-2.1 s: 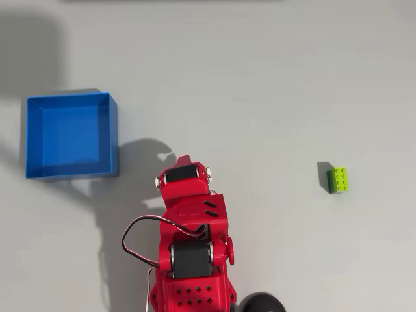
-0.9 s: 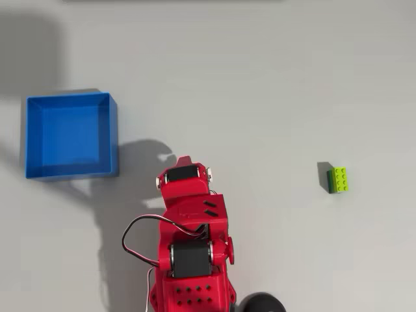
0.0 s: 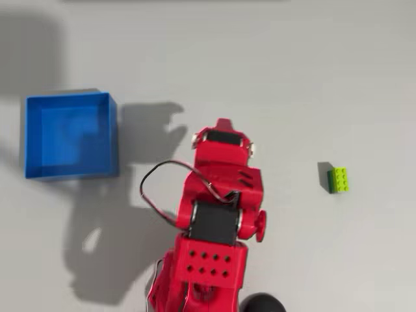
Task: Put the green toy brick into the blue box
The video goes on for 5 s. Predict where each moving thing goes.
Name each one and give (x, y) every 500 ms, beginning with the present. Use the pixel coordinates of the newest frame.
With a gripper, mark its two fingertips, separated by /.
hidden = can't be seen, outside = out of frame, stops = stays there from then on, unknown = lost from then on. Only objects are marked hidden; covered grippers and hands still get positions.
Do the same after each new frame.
red robot gripper: (224, 120)/(224, 126) (287, 142)/(285, 147) (339, 176)/(335, 180) (355, 190)/(350, 194) (361, 179)/(344, 189) (360, 169)/(333, 186) (348, 173)/(323, 189) (359, 168)/(333, 185) (348, 172)/(326, 186) (338, 176)/(322, 187) (319, 163)/(306, 174)

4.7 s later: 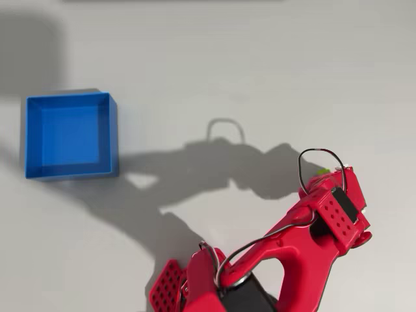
green toy brick: (327, 181) hidden hidden hidden hidden hidden hidden hidden (88, 112) stops
red robot gripper: (335, 177)/(322, 187) (308, 154)/(296, 165) (228, 111)/(224, 126) (127, 113)/(132, 127) (77, 128)/(86, 140) (71, 133)/(81, 144) (72, 125)/(84, 141) (91, 110)/(103, 130) (134, 87)/(139, 106) (187, 94)/(188, 108) (188, 139)/(189, 147)

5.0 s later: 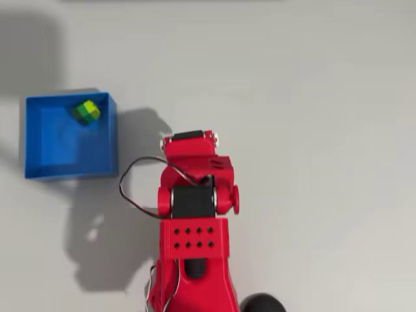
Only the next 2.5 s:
red robot gripper: (188, 139)/(189, 147) (190, 151)/(190, 157) stops

